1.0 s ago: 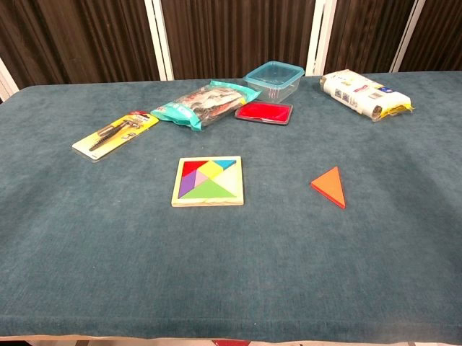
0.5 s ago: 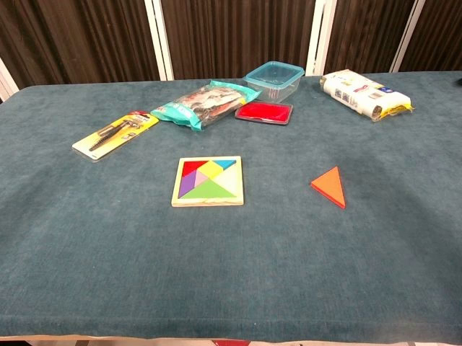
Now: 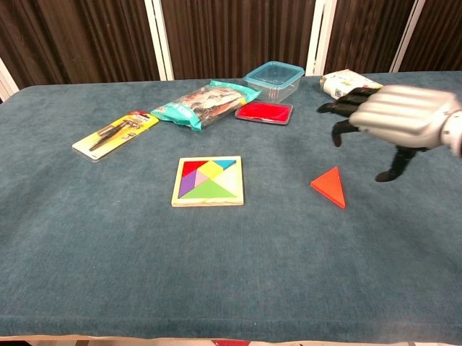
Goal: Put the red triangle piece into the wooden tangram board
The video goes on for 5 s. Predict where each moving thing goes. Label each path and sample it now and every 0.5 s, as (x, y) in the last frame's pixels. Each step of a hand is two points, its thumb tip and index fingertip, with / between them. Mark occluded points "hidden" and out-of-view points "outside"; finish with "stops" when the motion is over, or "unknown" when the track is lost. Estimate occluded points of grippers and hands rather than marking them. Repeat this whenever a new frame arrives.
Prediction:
large red-orange triangle piece: (331, 187) (331, 187) (328, 186) (318, 169) (252, 149) (229, 162) (227, 172) (227, 174) (227, 178) stops
right robot hand: (377, 179)/(338, 146) (352, 190)/(320, 167) (341, 192)/(318, 176) (330, 176)/(308, 157) (263, 154)/(243, 137) (240, 165)/(219, 151) (237, 175)/(217, 160) (237, 177)/(217, 162) (239, 182)/(217, 167) (240, 183)/(215, 167) (242, 172)/(215, 150)

